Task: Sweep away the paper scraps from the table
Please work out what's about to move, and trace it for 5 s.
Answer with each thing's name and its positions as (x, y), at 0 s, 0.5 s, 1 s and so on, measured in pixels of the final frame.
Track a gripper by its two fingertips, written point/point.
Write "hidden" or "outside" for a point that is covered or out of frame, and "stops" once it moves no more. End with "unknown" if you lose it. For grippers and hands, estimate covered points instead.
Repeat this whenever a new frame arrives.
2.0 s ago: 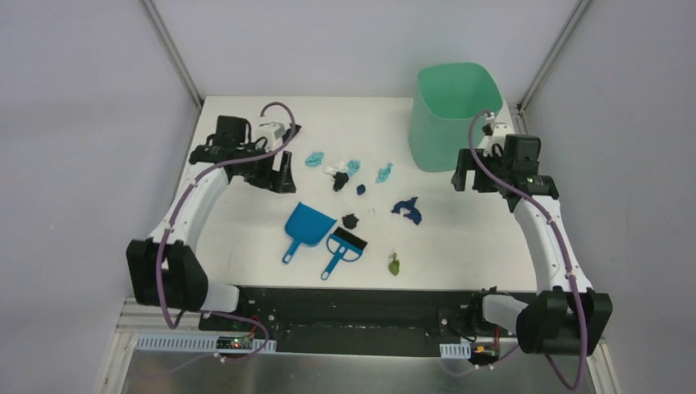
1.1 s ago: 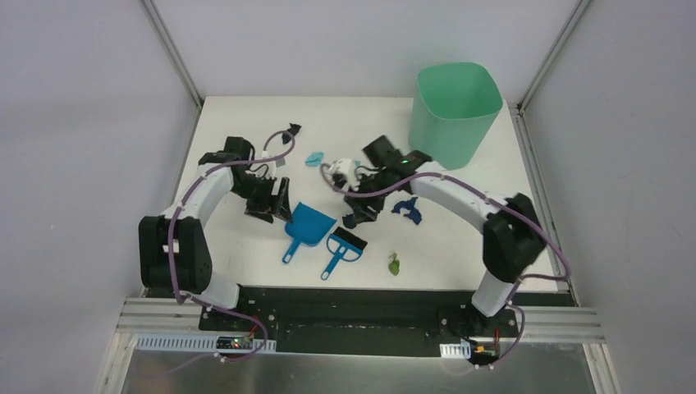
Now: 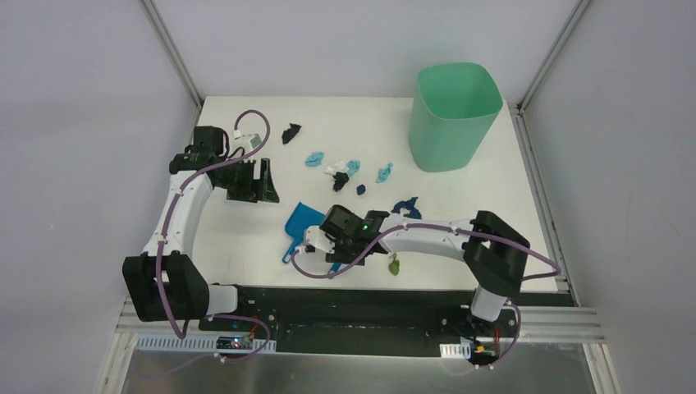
blue hand brush: (347, 248) (348, 249) (349, 249) (349, 250) (349, 250) (353, 238) (357, 226) (359, 221) (361, 219) (357, 218) (352, 217)
robot's left gripper: (257, 198)/(278, 198) (258, 198)/(279, 198) (259, 200)/(279, 200) (258, 200)/(279, 201) (261, 199)/(281, 201) (297, 212)/(310, 215) (324, 241)/(330, 235) (340, 240)/(340, 239) (345, 233)/(345, 233) stops
robot's right gripper: (352, 258)/(353, 246) (353, 256)/(355, 247) (353, 258)/(355, 251) (352, 263)/(353, 257) (350, 260)/(350, 260) (360, 246)/(360, 246) (360, 235)/(360, 235) (358, 231)/(358, 231) (357, 234)/(361, 223) (351, 227)/(353, 213) (358, 240)/(359, 225)

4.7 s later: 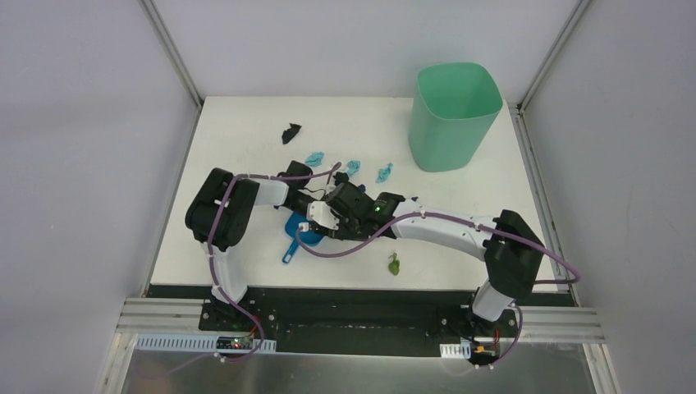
blue hand brush: (353, 218) (351, 217) (359, 198) (373, 187) (368, 183) (367, 191) (367, 195) (363, 204) (361, 221) stops
robot's left gripper: (347, 231)/(348, 230) (347, 231)/(347, 230) (340, 227)/(347, 203) (329, 175)/(329, 165) (345, 186)/(349, 195) (349, 200)/(350, 215) (347, 195)/(349, 209) (353, 210)/(353, 211) (343, 231)/(343, 232) (348, 232)/(348, 233) (348, 233)/(348, 234)
robot's right gripper: (355, 232)/(356, 217) (361, 231)/(361, 224) (366, 201)/(366, 201) (376, 187)/(376, 187) (374, 182)/(374, 182) (373, 189)/(373, 189) (373, 194)/(373, 194) (372, 198)/(374, 195) (384, 211)/(388, 198) (373, 209)/(375, 197) (370, 203)/(372, 196)

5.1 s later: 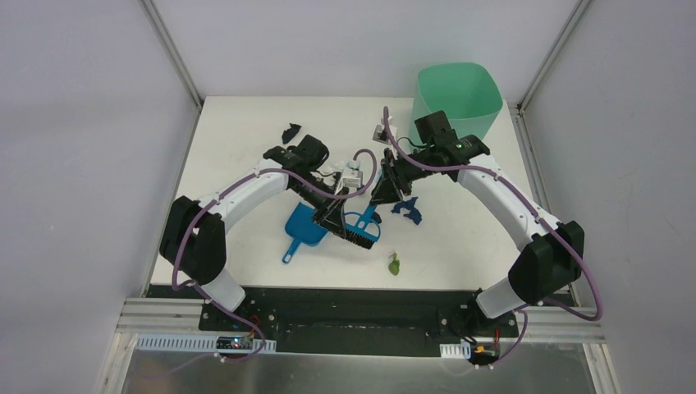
blue dustpan: (308, 229) (308, 229) (308, 229) (309, 228) (312, 226) (315, 223) (321, 218) (321, 217) (321, 217) (323, 219) (325, 224)
blue hand brush: (363, 225) (364, 224) (383, 210) (394, 198) (397, 190) (401, 183) (404, 186) (406, 185) (405, 184) (405, 185) (404, 192)
robot's left gripper: (349, 233)/(348, 234) (348, 229)/(348, 234) (295, 217)/(312, 240) (283, 233)/(302, 249) (285, 243)/(296, 252) (293, 229)/(301, 238) (283, 209)/(295, 228) (289, 228)/(295, 242) (294, 230)/(298, 239) (295, 230)/(296, 234) (302, 236)/(303, 240)
robot's right gripper: (370, 203)/(372, 197) (371, 202)/(371, 202) (393, 193)/(393, 192) (402, 181)/(403, 181) (408, 164)/(408, 164) (410, 163)/(411, 163) (414, 167)/(414, 167) (417, 167)/(418, 167) (416, 166)/(417, 166) (417, 170)/(417, 170) (414, 174)/(415, 173)

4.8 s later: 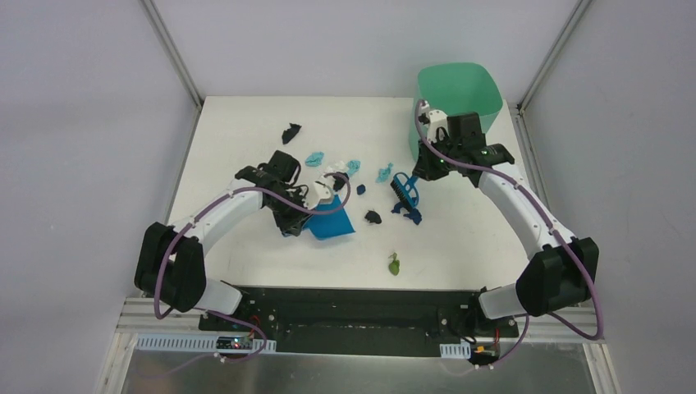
blue dustpan: (324, 219) (328, 235) (333, 238) (337, 236) (339, 234) (342, 232) (343, 232) (344, 247) (344, 268) (357, 268) (368, 264)
blue hand brush: (407, 188) (397, 199) (375, 206) (408, 183) (433, 191) (387, 205) (382, 205) (398, 223) (415, 248) (404, 246) (396, 231)
black paper scrap: (373, 217) (373, 217) (355, 227) (347, 232) (348, 230) (347, 231) (345, 236) (345, 251) (345, 270) (358, 273) (367, 270)
long dark blue paper scrap: (405, 205) (405, 203) (377, 212) (365, 215) (364, 214) (359, 222) (356, 232) (356, 251) (357, 272) (370, 272) (379, 268)
small dark blue paper scrap: (413, 217) (413, 217) (413, 217) (413, 217) (413, 217) (376, 227) (359, 238) (358, 256) (358, 277) (373, 277) (383, 272)
robot's left gripper: (298, 228)/(299, 232) (301, 244)/(302, 248) (308, 242)/(309, 246) (310, 240)/(311, 244) (312, 237)/(313, 241) (316, 237)/(317, 241) (319, 235)/(319, 239) (313, 239)/(313, 243) (317, 260)/(317, 265) (334, 266)/(334, 270) (341, 264)/(341, 268)
robot's right gripper: (415, 172)/(416, 172) (401, 183)/(401, 183) (377, 189)/(378, 189) (411, 162)/(412, 162) (443, 178)/(444, 178) (391, 186)/(392, 186) (381, 190)/(382, 190) (427, 196)/(428, 196) (425, 224)/(425, 223) (402, 230)/(403, 230) (407, 210)/(408, 210)

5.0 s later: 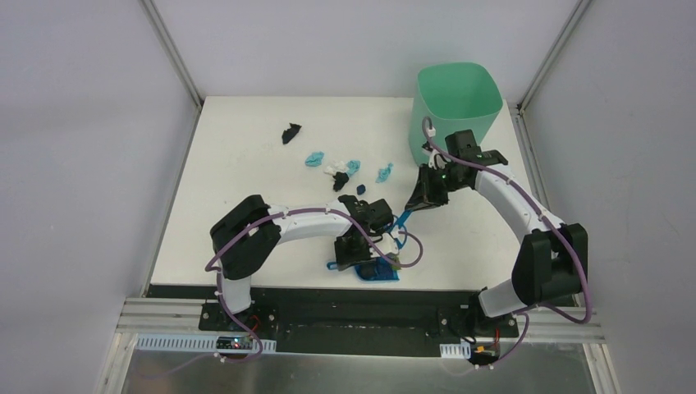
blue dustpan: (369, 263) (370, 262) (371, 262) (373, 261) (376, 260) (374, 259) (376, 245) (381, 221) (388, 195) (392, 184) (377, 199)
blue hand brush: (396, 230) (423, 220) (415, 244) (410, 242) (405, 234) (405, 232) (416, 228) (435, 222) (453, 216) (466, 208) (497, 157)
black paper scrap: (368, 270) (370, 269) (371, 269) (372, 268) (374, 268) (372, 265) (374, 251) (379, 227) (385, 202) (390, 190) (376, 205)
long dark blue paper scrap: (380, 268) (382, 267) (383, 267) (384, 266) (386, 266) (384, 264) (386, 250) (390, 226) (397, 199) (400, 187) (387, 201)
small dark blue paper scrap: (384, 272) (386, 271) (387, 271) (388, 271) (389, 270) (387, 269) (389, 254) (394, 229) (401, 202) (406, 189) (392, 203)
green paper scrap: (395, 262) (396, 261) (397, 262) (395, 260) (393, 257) (389, 255) (391, 240) (396, 215) (402, 188) (406, 175) (391, 189)
robot's left gripper: (342, 264)/(342, 268) (344, 262)/(344, 267) (344, 262)/(345, 267) (346, 262)/(347, 267) (349, 261)/(350, 265) (347, 258)/(347, 263) (346, 259)/(346, 263) (341, 249)/(341, 253) (360, 197)/(361, 202) (365, 193)/(366, 197) (347, 205)/(349, 209)
robot's right gripper: (407, 209)/(408, 209) (433, 202)/(433, 201) (420, 229)/(421, 229) (417, 220)/(418, 220) (416, 215)/(417, 215) (417, 212)/(417, 212) (426, 206)/(427, 206) (457, 196)/(458, 196) (468, 200)/(469, 200) (480, 194)/(481, 194) (510, 144)/(510, 145)

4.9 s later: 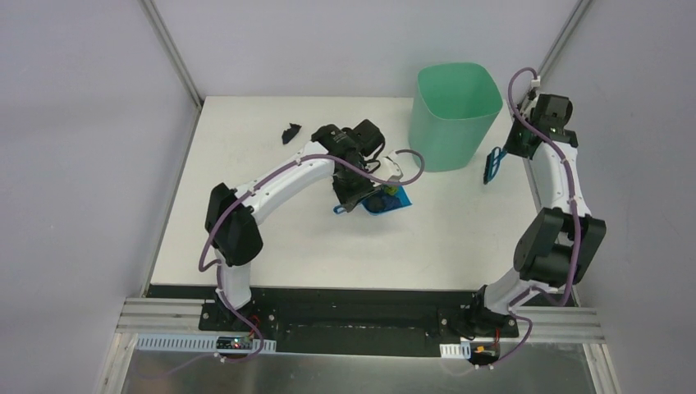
blue dustpan: (377, 198) (376, 206) (375, 211) (376, 213) (374, 211) (372, 209) (373, 195) (385, 166) (400, 140) (416, 110) (437, 101)
blue hand brush: (496, 163) (503, 108) (493, 86) (463, 104) (452, 120) (441, 136) (443, 145) (507, 138) (532, 182) (527, 215) (513, 223)
green bin: (455, 116) (455, 116) (455, 116) (455, 116) (454, 130) (454, 144) (452, 155) stops
black paper scrap: (376, 204) (374, 212) (372, 218) (373, 220) (371, 218) (369, 216) (370, 202) (383, 172) (397, 148) hidden hidden
long dark blue paper scrap: (387, 200) (385, 207) (383, 212) (384, 214) (382, 213) (380, 211) (381, 197) (393, 166) (407, 142) hidden hidden
small dark blue paper scrap: (393, 202) (391, 211) (389, 217) (390, 219) (388, 217) (386, 215) (388, 199) (401, 168) (414, 144) hidden hidden
green paper scrap: (391, 188) (388, 196) (386, 202) (388, 205) (386, 203) (383, 201) (384, 184) (396, 153) (409, 130) hidden hidden
robot's left gripper: (349, 205)/(351, 209) (345, 215)/(346, 219) (345, 220)/(347, 224) (347, 222)/(348, 226) (346, 224)/(348, 228) (345, 225)/(347, 229) (343, 202)/(345, 207) (357, 169)/(359, 174) (370, 153)/(372, 158) (381, 123)/(384, 127) (415, 108)/(416, 113)
robot's right gripper: (507, 148)/(508, 148) (551, 83)/(551, 84) (508, 75)/(509, 75) (473, 91)/(474, 91) (464, 111)/(465, 111) (456, 123)/(457, 123) (447, 130)/(447, 129) (520, 112)/(521, 111) (546, 176)/(547, 176) (533, 199)/(534, 199) (527, 209)/(530, 209)

